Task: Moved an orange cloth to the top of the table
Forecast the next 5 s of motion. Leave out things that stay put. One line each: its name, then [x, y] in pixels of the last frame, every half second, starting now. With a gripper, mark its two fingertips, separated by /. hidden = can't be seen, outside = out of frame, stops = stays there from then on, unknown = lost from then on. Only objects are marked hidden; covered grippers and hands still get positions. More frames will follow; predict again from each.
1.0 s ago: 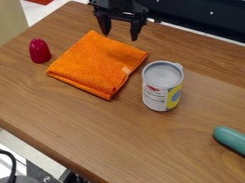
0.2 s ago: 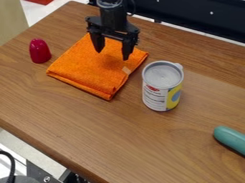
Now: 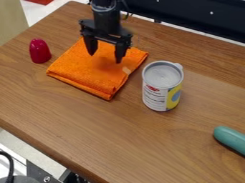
orange folded cloth: [97, 64] [97, 64] [97, 64] [102, 63] [107, 62] [119, 57] [134, 55] [146, 48] [149, 51] [151, 51] [152, 52]
black robot gripper: [91, 55]/[118, 63] [91, 57]/[102, 61] [93, 58]/[96, 60] [98, 59]/[102, 60] [104, 60]/[108, 61] [117, 57]/[121, 58] [132, 55]/[136, 55] [143, 50]/[148, 51] [138, 51]/[152, 54] [134, 43]/[159, 47] [130, 31]/[159, 35]

